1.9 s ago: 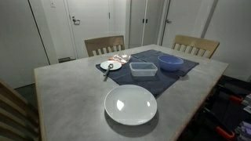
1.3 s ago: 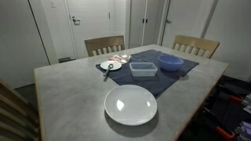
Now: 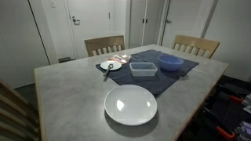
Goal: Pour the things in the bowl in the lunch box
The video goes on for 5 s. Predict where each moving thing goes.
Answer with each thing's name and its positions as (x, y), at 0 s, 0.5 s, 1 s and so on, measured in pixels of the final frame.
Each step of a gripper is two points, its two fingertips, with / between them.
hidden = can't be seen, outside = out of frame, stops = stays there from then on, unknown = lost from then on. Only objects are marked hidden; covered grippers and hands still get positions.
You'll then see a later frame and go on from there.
gripper: outside outside (191, 10)/(188, 3) (177, 21)/(172, 18) (177, 21)/(172, 19) (177, 26)/(169, 28) (186, 34)/(176, 38) (194, 46)/(183, 50) (192, 56)/(181, 58) (189, 58)/(179, 58) (186, 59)/(176, 59)

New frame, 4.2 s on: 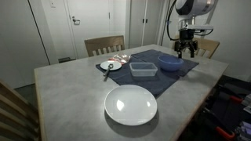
blue bowl: (171, 63) (171, 63) (171, 63) (171, 63) (170, 63) (170, 63) (169, 63) (169, 63) (168, 63) (166, 63) (165, 62)
gripper: (192, 57)/(181, 58) (188, 58)/(177, 58) (186, 59)/(176, 59) (185, 61)/(175, 61) (185, 61)/(175, 61) (182, 63)/(173, 63) (180, 64)/(171, 64) (178, 65)/(169, 66) (176, 66)/(172, 67) (174, 64)/(173, 64) (173, 63)/(172, 63)

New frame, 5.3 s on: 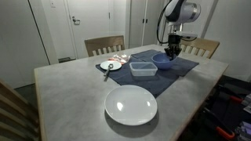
blue bowl: (164, 61) (161, 57) (158, 53) (154, 48) (153, 47) (154, 48) (153, 50) (147, 49) (141, 49) (136, 49) (138, 44)
brown food pieces: hidden hidden hidden hidden (151, 50) (151, 51) (148, 53) (142, 53) (136, 54) (133, 54) (134, 50)
gripper: (172, 62)/(172, 62) (169, 59)/(168, 59) (166, 54)/(165, 54) (162, 50)/(161, 50) (159, 48)/(158, 48) (161, 48)/(160, 48) (159, 50)/(158, 51) (152, 49)/(152, 50) (147, 48)/(146, 49) (142, 49)/(141, 49) (143, 44)/(142, 44)

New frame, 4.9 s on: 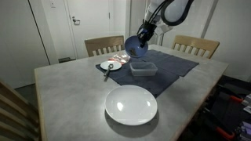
blue bowl: (136, 47) (142, 39) (149, 36) (159, 40) (161, 45) (157, 45) (152, 47) (146, 50) (140, 47) (140, 44) (142, 45)
brown food pieces: (133, 52) (139, 45) (147, 44) (158, 49) (161, 55) (157, 55) (153, 56) (146, 59) (139, 56) (138, 52) (140, 52)
gripper: (142, 46)/(141, 46) (147, 37)/(146, 38) (154, 32)/(153, 32) (167, 35)/(166, 36) (167, 41)/(166, 42) (163, 40)/(162, 41) (158, 39)/(158, 40) (152, 43)/(152, 44) (147, 41)/(146, 42) (147, 38)/(146, 39) (149, 39)/(148, 40)

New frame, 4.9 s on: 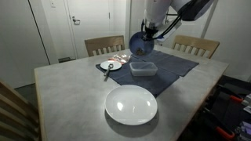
blue bowl: (142, 44) (143, 45) (145, 46) (149, 46) (150, 47) (147, 47) (144, 47) (141, 46) (140, 46) (141, 49) (142, 51)
brown food pieces: (140, 52) (141, 53) (143, 55) (145, 55) (145, 56) (142, 57) (139, 57) (137, 56) (135, 56) (138, 58) (139, 60)
gripper: (149, 39)/(148, 40) (151, 40)/(150, 41) (153, 41)/(152, 42) (157, 41)/(156, 42) (159, 43)/(158, 43) (155, 44)/(154, 45) (152, 45)/(151, 45) (151, 46)/(150, 46) (147, 43)/(145, 44) (149, 47)/(148, 47) (151, 49)/(150, 49)

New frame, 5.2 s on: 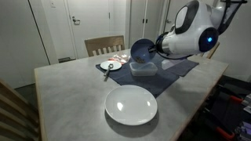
blue bowl: (143, 51) (143, 51) (143, 49) (142, 46) (144, 45) (146, 45) (148, 44) (148, 40) (147, 35) (147, 25) (147, 27)
brown food pieces: (140, 60) (140, 60) (140, 58) (139, 55) (141, 58) (144, 65) (146, 72) stops
gripper: (151, 49)/(150, 49) (151, 48)/(150, 49) (151, 48)/(149, 49) (151, 43)/(150, 44) (152, 43)/(151, 44) (157, 44)/(156, 44) (156, 40)/(155, 41) (155, 37)/(153, 38) (156, 31)/(155, 31) (156, 22)/(155, 22) (156, 24)/(154, 24)

